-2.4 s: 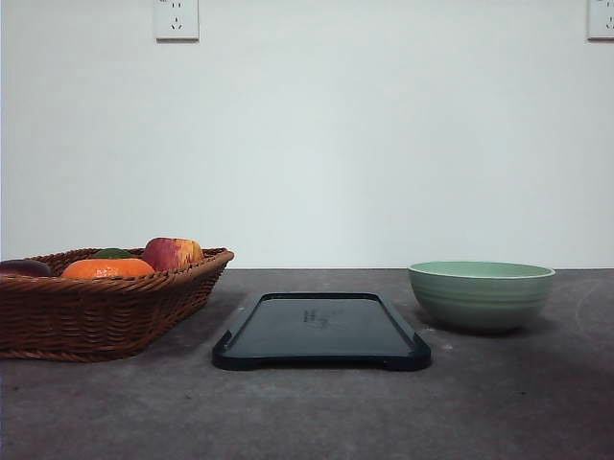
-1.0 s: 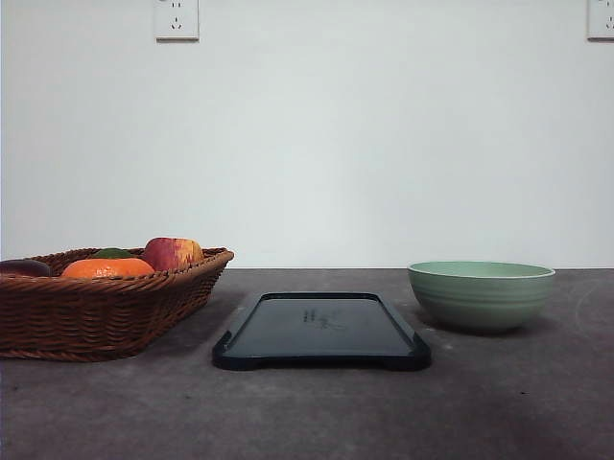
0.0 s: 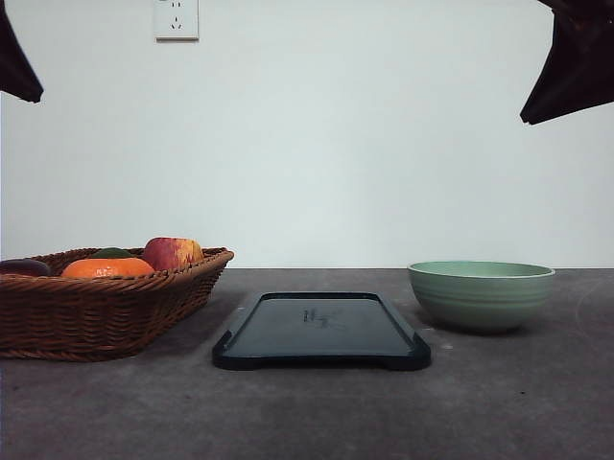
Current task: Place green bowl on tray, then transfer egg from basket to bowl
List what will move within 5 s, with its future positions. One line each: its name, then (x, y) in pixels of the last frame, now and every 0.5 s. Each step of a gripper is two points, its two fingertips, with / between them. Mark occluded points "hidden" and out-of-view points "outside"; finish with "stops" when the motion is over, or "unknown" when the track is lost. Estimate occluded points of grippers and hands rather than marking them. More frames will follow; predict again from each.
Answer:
green bowl: (482, 296) (482, 296) (482, 296) (479, 296) (482, 267) (451, 240) (364, 252) (316, 272) (311, 290) stops
robot's left gripper: (35, 98)/(43, 95) (24, 102)/(58, 86) (25, 101)/(59, 86) (27, 101)/(61, 85) (28, 101)/(60, 86) (28, 101)/(60, 86) (27, 101)/(60, 86) (27, 102)/(60, 87) (27, 108)/(60, 93) stops
robot's right gripper: (518, 118)/(525, 121) (511, 110)/(548, 124) (532, 139)/(573, 152) (512, 245)/(550, 254) (535, 278)/(535, 278) (512, 199)/(512, 199) (371, 190)/(371, 190) (363, 261)/(363, 261) (350, 277)/(371, 280) (348, 202)/(369, 207) (423, 205)/(446, 212)

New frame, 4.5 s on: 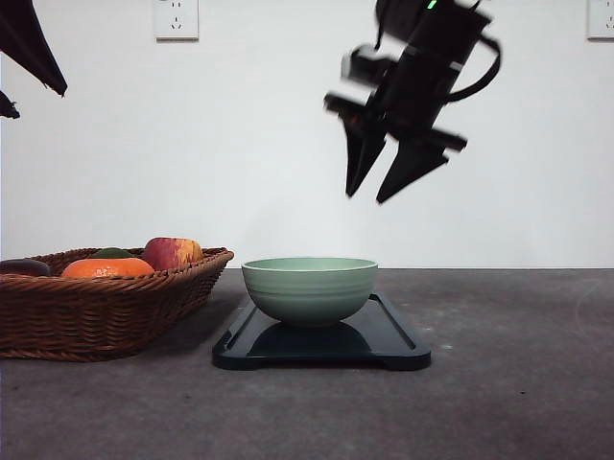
brown egg: hidden hidden hidden hidden hidden hidden hidden (136, 177) (213, 131) (259, 137) hidden
robot's left gripper: (26, 109)/(59, 94) (24, 112)/(58, 96) (25, 114)/(59, 99) (79, 190)/(121, 179) (100, 274)/(140, 270) (107, 302)/(142, 298) (104, 301)/(126, 299) (112, 180)/(133, 176) (215, 125)/(233, 117) (288, 202)/(306, 197) (308, 295)/(326, 295)
robot's right gripper: (348, 202)/(369, 207) (423, 205)/(446, 212) (535, 188)/(563, 195) (535, 172)/(563, 179) stops

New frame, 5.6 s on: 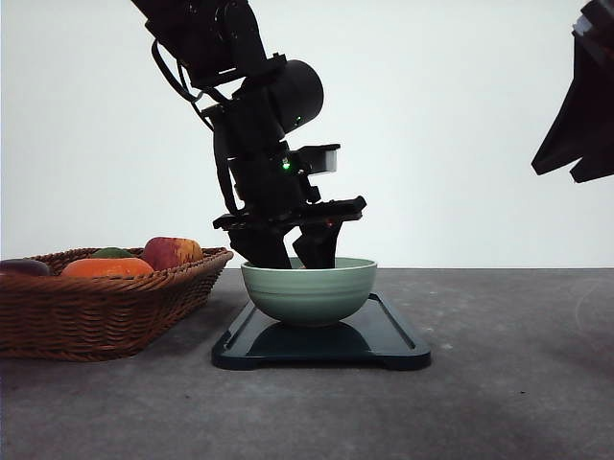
robot's left gripper: (311, 298)/(330, 299) (311, 298)/(330, 299) (311, 305)/(330, 306) (300, 301)/(336, 302) (309, 218)/(344, 213) (285, 174)/(321, 164) (159, 157)/(199, 144) outside/(14, 146) outside outside outside
robot's right gripper: (533, 169)/(560, 177) (533, 169)/(560, 177) (533, 169)/(560, 177) (533, 170)/(560, 177) (538, 178)/(566, 186) (542, 184)/(570, 192) (542, 184)/(570, 192) (542, 184)/(570, 192) (553, 185)/(555, 186) stops

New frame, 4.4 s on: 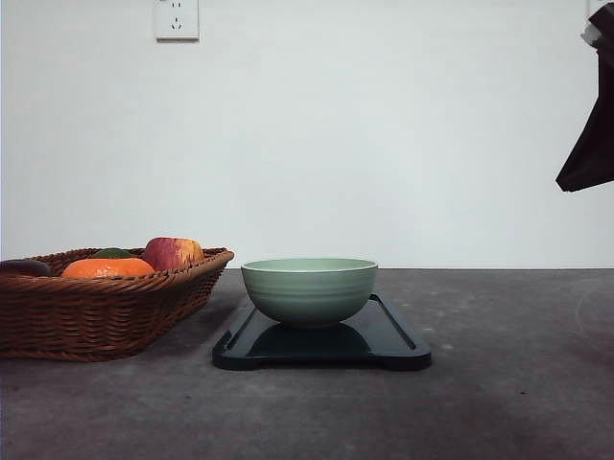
robot's right gripper: (554, 186)/(556, 187) (554, 186)/(556, 187) (554, 186)/(556, 187) (554, 185)/(555, 185) (556, 182)/(557, 182) outside outside outside stops

